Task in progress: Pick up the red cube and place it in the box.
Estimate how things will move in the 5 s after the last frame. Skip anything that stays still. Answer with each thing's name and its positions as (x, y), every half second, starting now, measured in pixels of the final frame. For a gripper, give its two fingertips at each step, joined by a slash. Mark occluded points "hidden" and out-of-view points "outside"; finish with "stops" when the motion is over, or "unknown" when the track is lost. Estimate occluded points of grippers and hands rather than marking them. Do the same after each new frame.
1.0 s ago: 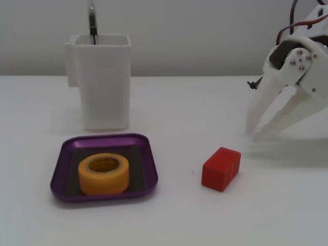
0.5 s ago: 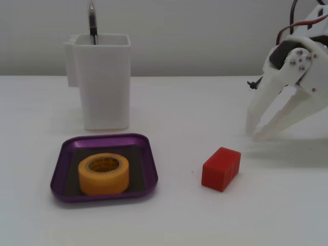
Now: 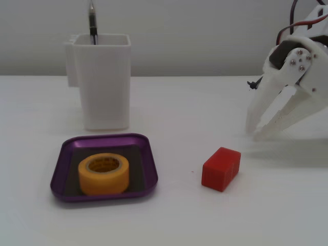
red cube: (221, 169) (221, 169) (221, 169) (221, 169) (221, 169) (221, 169) (221, 169) (221, 169) (221, 169) (204, 145) (182, 115)
white robot gripper: (249, 133)/(255, 139) (249, 133)/(255, 139) (234, 116)/(239, 123) (219, 98)/(223, 107) (206, 91)/(217, 102) (195, 101)/(228, 115) (190, 113)/(240, 128) (193, 134)/(247, 151) (198, 159)/(251, 174) (183, 145)/(227, 158) (162, 121)/(196, 133)

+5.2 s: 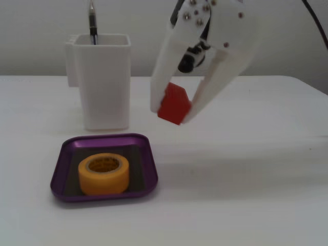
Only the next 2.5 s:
red cube: (174, 103) (117, 93) (124, 134) (122, 135) (108, 146) (108, 146)
white robot gripper: (154, 112)/(183, 122) (98, 97)/(126, 113) (105, 141)/(133, 152) (107, 135)/(134, 147) (102, 113)/(133, 128) outside

